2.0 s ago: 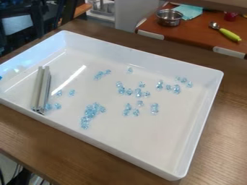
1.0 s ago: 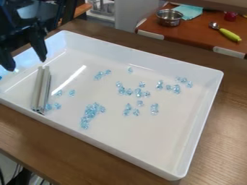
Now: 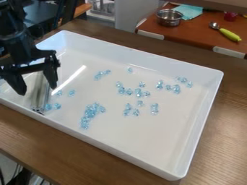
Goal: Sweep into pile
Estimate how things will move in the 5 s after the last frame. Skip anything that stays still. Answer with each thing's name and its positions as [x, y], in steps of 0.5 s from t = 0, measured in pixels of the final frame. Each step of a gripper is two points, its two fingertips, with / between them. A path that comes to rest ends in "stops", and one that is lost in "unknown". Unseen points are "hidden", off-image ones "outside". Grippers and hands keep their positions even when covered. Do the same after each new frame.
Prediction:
silver aluminum bar: [41, 90] [42, 90] [44, 90] [59, 90] [80, 91] [101, 93] [125, 94] [153, 93] [173, 89] [156, 68] [109, 74]
blue crystal beads: [122, 97] [122, 96] [123, 96] [125, 95] [128, 95] [133, 95] [144, 95] [157, 94] [169, 94] [173, 95] [173, 95]
black robot gripper: [22, 95]/[54, 89] [31, 97]/[51, 94] [35, 97]/[53, 96] [51, 96]/[68, 95] [73, 98]/[90, 97] [95, 102]/[111, 99] [118, 101]/[135, 98] [146, 100]/[163, 96] [166, 95]/[183, 91] [149, 75]/[167, 70] [101, 80]/[119, 77]

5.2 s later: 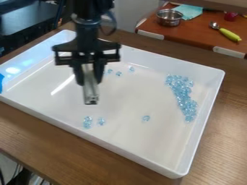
silver aluminum bar: [89, 79] [83, 89] [77, 99] [79, 101] [88, 104] [117, 100] [145, 97] [167, 90] [164, 71] [112, 87] [86, 110]
blue crystal beads: [173, 95] [173, 95] [173, 95] [174, 95] [174, 96] [176, 94] [178, 93] stops
black robot gripper: [81, 85]/[98, 83] [74, 95]/[92, 94] [68, 104]/[85, 105] [69, 106]/[87, 107] [83, 108]/[100, 109] [113, 105]/[129, 104] [142, 101]/[158, 99] [165, 95]/[180, 91] [159, 75]/[175, 70] [106, 93]/[123, 89] [80, 116]/[98, 113]

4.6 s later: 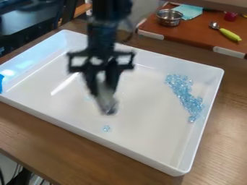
silver aluminum bar: [101, 90] [91, 109] [116, 103] [141, 96] [166, 84] [130, 66] [76, 55] [71, 66] [72, 72] [96, 74] [122, 78]
blue crystal beads: [180, 92] [180, 92] [179, 89] [179, 85] [179, 84] [179, 84] [179, 84] [179, 84] [179, 84] [180, 84] [181, 85]
white plastic tray: [115, 95] [114, 95] [113, 92] [112, 90] stops
black robot gripper: [95, 96]/[112, 93] [85, 115]/[103, 111] [111, 109]/[128, 105] [138, 102]/[153, 98] [164, 89]/[179, 86] [126, 70]/[141, 66] [68, 62]/[84, 59] [63, 70]/[79, 70] [64, 76]/[80, 77] [88, 78]/[103, 80] [115, 82]/[130, 85]

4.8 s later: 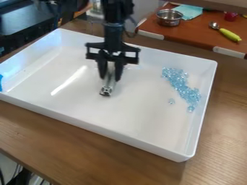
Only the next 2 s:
silver aluminum bar: [110, 75] [140, 84] [171, 92] [133, 73] [111, 61]
blue crystal beads: [180, 84] [184, 85] [187, 86] stops
black robot gripper: [103, 79]/[117, 81] [133, 88]/[148, 90] [162, 97]/[179, 100] [125, 77]/[142, 79] [103, 65]/[120, 67]

